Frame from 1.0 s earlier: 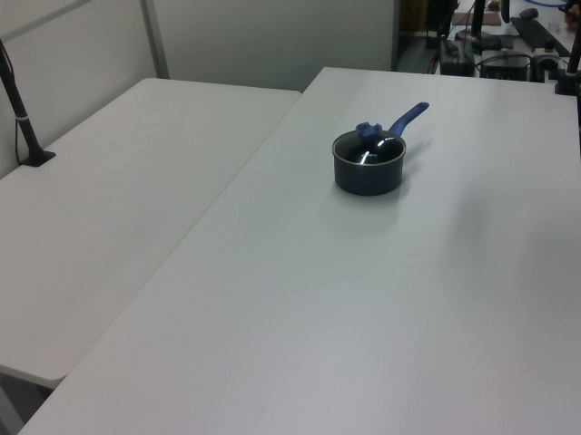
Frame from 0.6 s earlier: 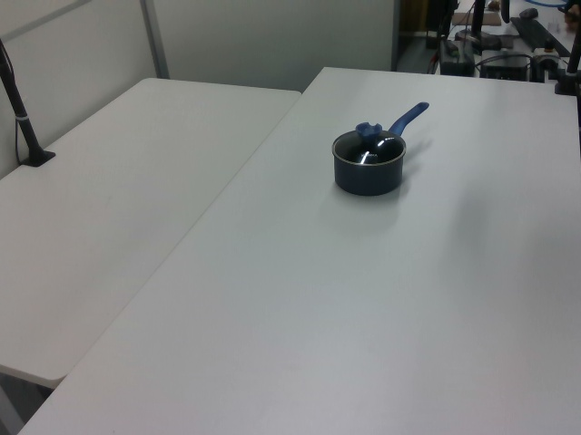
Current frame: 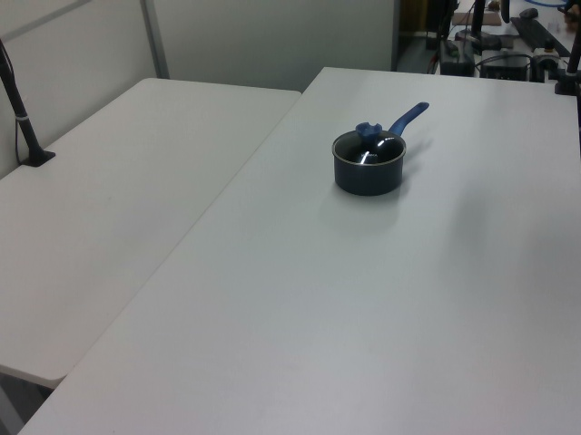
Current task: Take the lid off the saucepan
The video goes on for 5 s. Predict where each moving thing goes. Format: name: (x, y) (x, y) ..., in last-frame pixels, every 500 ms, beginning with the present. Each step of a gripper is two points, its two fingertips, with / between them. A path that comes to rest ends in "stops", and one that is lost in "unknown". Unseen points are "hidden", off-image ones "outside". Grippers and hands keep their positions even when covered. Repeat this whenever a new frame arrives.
glass lid with blue knob: (369, 146) (369, 146) (369, 146) (369, 146) (369, 146) (369, 146) (369, 146) (368, 147) (366, 148) (365, 144) (369, 128)
gripper: (443, 36)/(432, 50) (439, 42)/(428, 55) (417, 49)/(404, 60) (387, 73)/(366, 84) (377, 95)/(355, 108) (379, 105)/(358, 119) (378, 119)/(358, 135) (376, 130)/(359, 146) (373, 133)/(362, 145) (372, 130)/(360, 142) (377, 111)/(365, 123)

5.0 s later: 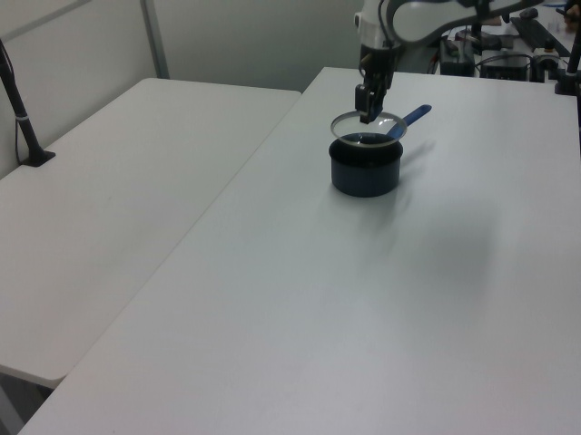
glass lid with blue knob: (369, 128) (385, 100) (398, 93) (409, 106) (418, 123) (416, 149) (411, 176) (405, 202) (398, 223) (395, 232) (395, 232)
gripper: (376, 111)/(365, 123) (396, 78)/(385, 89) (402, 78)/(393, 89) (417, 87)/(410, 99) (421, 105)/(417, 118) (417, 127)/(415, 141) (410, 160)/(409, 176) (404, 184)/(404, 200) (398, 209)/(398, 226) (399, 215)/(400, 233) (398, 200)/(398, 226)

